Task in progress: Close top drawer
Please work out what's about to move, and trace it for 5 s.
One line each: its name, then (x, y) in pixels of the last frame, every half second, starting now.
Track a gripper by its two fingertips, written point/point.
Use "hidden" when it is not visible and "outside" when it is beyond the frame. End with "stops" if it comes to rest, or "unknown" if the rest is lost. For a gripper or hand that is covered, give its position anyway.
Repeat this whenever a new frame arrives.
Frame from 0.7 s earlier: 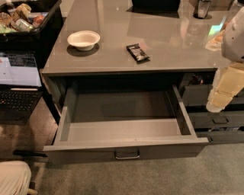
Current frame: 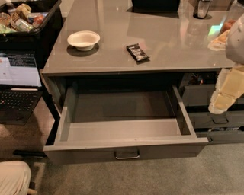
gray drawer with metal handle: (124, 118) (124, 118) (124, 118) (124, 118) (124, 118) (124, 118) (124, 118) (124, 117) (124, 115) (124, 113) (123, 107)
robot gripper: (209, 46)/(213, 112) (205, 64)/(212, 128) (199, 85)/(208, 150) (194, 100)/(205, 167) (193, 99)/(205, 167) (191, 119)/(201, 175) (187, 145)/(190, 171) (181, 147)/(183, 164) (174, 149)/(175, 158) (167, 148)/(168, 151) (159, 137)/(160, 150)

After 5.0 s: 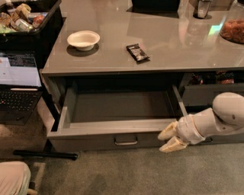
gray drawer with metal handle: (123, 107) (123, 98) (122, 92) (122, 90) (122, 90) (122, 88) (122, 86) (122, 86) (121, 82) (121, 78) (121, 78)
robot gripper: (159, 137)/(160, 150) (152, 121)/(159, 156) (150, 115)/(158, 158) (151, 115)/(157, 158) (152, 114)/(157, 157) (149, 112)/(151, 142) (145, 109)/(145, 126) (143, 109)/(144, 112) (146, 101)/(145, 116) (149, 93)/(148, 123) (152, 91)/(151, 126)

